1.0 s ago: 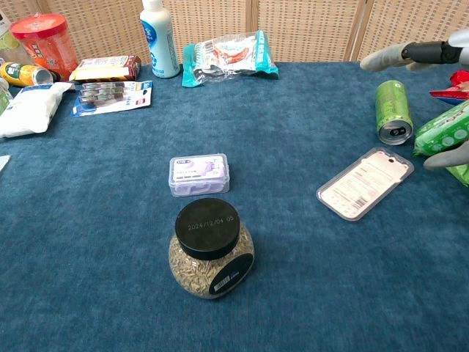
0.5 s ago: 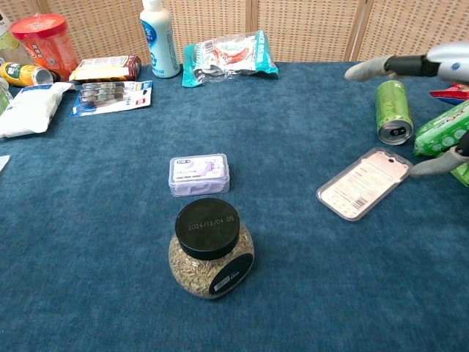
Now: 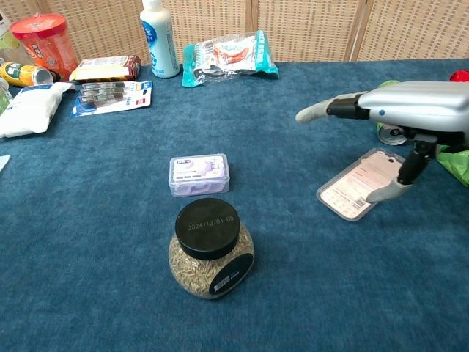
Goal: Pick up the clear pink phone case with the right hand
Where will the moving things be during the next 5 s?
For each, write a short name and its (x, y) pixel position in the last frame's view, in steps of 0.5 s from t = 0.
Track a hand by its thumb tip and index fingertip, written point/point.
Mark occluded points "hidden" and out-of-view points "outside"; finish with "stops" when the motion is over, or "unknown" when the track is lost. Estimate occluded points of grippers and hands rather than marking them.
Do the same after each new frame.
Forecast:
clear pink phone case: (365, 184) (365, 184) (365, 184) (365, 184) (365, 184) (363, 183) (360, 181) (362, 182) (368, 185) (370, 179) (342, 134)
right robot hand: (368, 199)/(297, 118) (355, 209)/(282, 141) (365, 210)/(294, 146) (368, 209)/(298, 146) (371, 209)/(301, 147) (363, 212)/(295, 152) (352, 210)/(290, 157) (351, 209)/(299, 167) (352, 209)/(312, 176) (351, 203)/(315, 172) (320, 156)/(284, 122)

